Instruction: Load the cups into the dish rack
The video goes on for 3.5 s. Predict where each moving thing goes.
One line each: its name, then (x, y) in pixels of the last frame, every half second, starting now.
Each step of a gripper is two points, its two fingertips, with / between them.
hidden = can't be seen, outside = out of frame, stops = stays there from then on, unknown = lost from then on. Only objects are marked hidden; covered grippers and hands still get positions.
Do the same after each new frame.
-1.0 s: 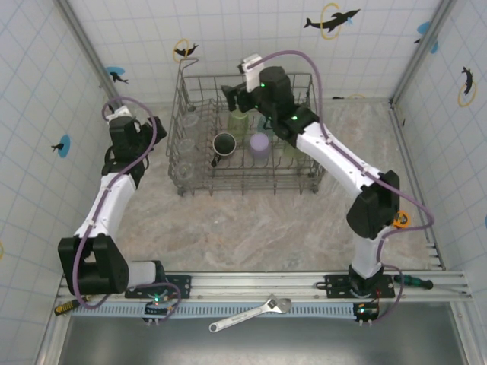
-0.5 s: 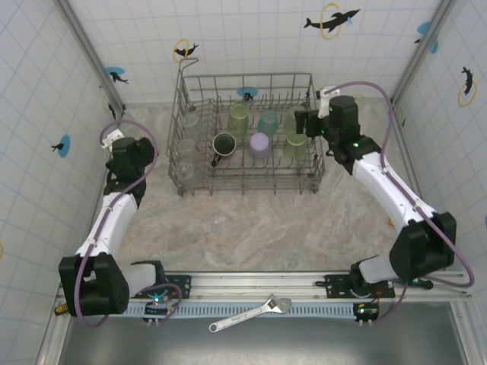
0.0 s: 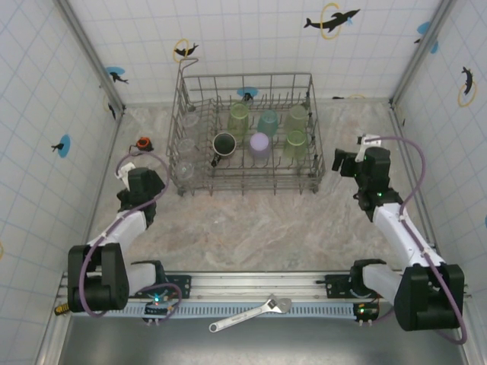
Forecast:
robot's left gripper: (128, 190)/(150, 176) (131, 199)/(153, 186) (136, 196)/(159, 186) (144, 190)/(169, 184) (146, 190)/(170, 185) (145, 196)/(170, 191) stops
robot's right gripper: (337, 150)/(365, 153) (342, 173)/(370, 177) (346, 181)/(373, 186) (347, 185)/(374, 192) (351, 174)/(378, 182) (348, 171)/(376, 178) (345, 176)/(373, 182) (346, 183)/(373, 190)

